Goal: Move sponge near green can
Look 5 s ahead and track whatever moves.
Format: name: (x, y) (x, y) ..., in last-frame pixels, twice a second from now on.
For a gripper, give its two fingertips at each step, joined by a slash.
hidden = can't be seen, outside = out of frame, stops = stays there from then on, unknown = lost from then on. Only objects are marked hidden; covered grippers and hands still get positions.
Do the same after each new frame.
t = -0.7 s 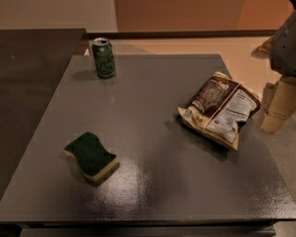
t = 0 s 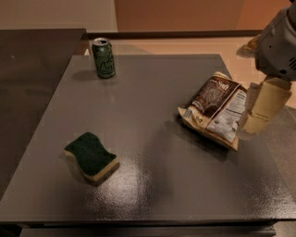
green and yellow sponge: (92, 156) (92, 156) (92, 156) (92, 156) (92, 156) (92, 156) (92, 156) (91, 154) (89, 145) (90, 127) (100, 103)
robot gripper: (243, 136)/(239, 52) (201, 143)/(201, 61) (158, 149)/(163, 69) (132, 161)/(136, 85) (115, 174)/(122, 100) (106, 185)/(114, 111) (103, 190)/(113, 118) (96, 180)/(105, 131) (93, 165)/(101, 131) (95, 144)/(102, 115) (104, 118)/(110, 93)

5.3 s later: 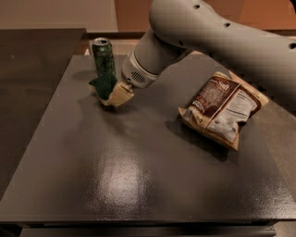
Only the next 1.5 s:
green and yellow sponge: (107, 89) (112, 83) (113, 84) (113, 85)
robot gripper: (111, 103)/(116, 81) (115, 96)/(120, 75) stops

